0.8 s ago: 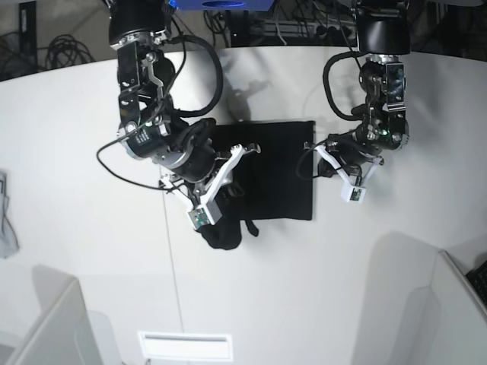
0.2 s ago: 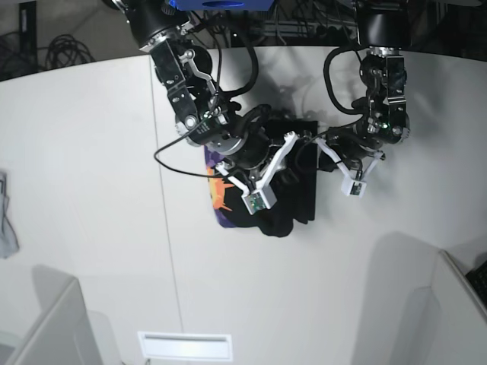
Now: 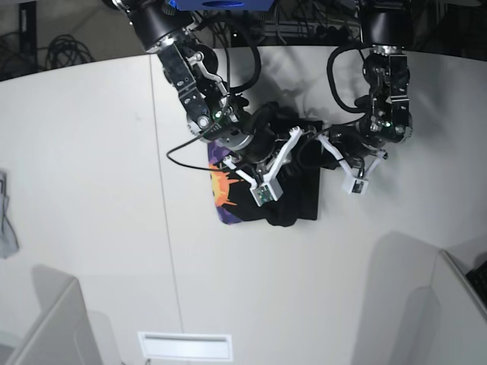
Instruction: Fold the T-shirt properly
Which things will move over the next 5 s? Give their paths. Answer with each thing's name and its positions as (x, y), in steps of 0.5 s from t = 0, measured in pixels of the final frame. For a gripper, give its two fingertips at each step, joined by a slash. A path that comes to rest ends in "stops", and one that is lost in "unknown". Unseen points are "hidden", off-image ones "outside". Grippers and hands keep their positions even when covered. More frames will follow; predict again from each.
black T-shirt with sun print: (266, 173) (268, 173) (270, 171) (272, 170) (272, 170) (273, 168) (274, 167) (274, 167) (274, 167) (269, 165) (245, 156)
robot's left gripper: (325, 163)/(324, 163) (337, 149)/(337, 149) (403, 122)/(403, 122) (388, 128)/(388, 128) (345, 135)/(345, 135) (428, 126)/(428, 126) (437, 119)/(437, 119) (403, 153)/(385, 156) (342, 168)/(313, 175) (316, 170)/(308, 171) (277, 167)/(274, 165)
robot's right gripper: (297, 178)/(294, 179) (302, 178)/(298, 179) (318, 180)/(290, 189) (371, 172)/(345, 191) (230, 195)/(230, 195) (278, 156)/(278, 156) (328, 138)/(328, 138) (251, 157)/(251, 157) (246, 142)/(246, 142) (195, 155)/(195, 155) (158, 151)/(158, 151)

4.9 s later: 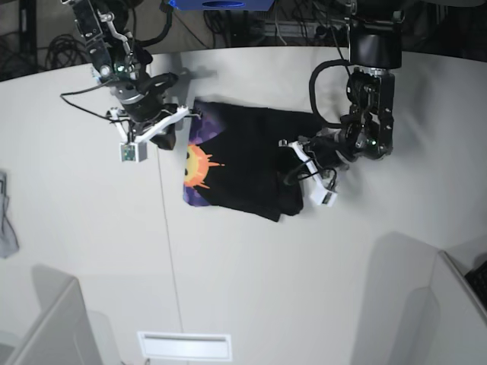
black T-shirt with sun print: (250, 158) (226, 146) (212, 135) (211, 129) (210, 131) (210, 138) (209, 143) stops
robot's left gripper: (284, 166)/(280, 165) (244, 166)/(241, 162) (229, 172)/(228, 168) (208, 166)/(209, 161) (204, 169)/(204, 164) (205, 174)/(205, 169) (188, 194)/(193, 162) (215, 277)/(206, 237) (352, 204)/(352, 204) (371, 94)/(371, 94) (363, 12)/(363, 12)
robot's right gripper: (169, 153)/(169, 152) (112, 148)/(112, 148) (79, 133)/(79, 132) (85, 129)/(85, 129) (85, 133)/(84, 133) (84, 135)/(84, 135) (85, 135)/(85, 135) (85, 131)/(85, 131) (86, 123)/(85, 123) (88, 81)/(88, 81) (103, 8)/(103, 8)

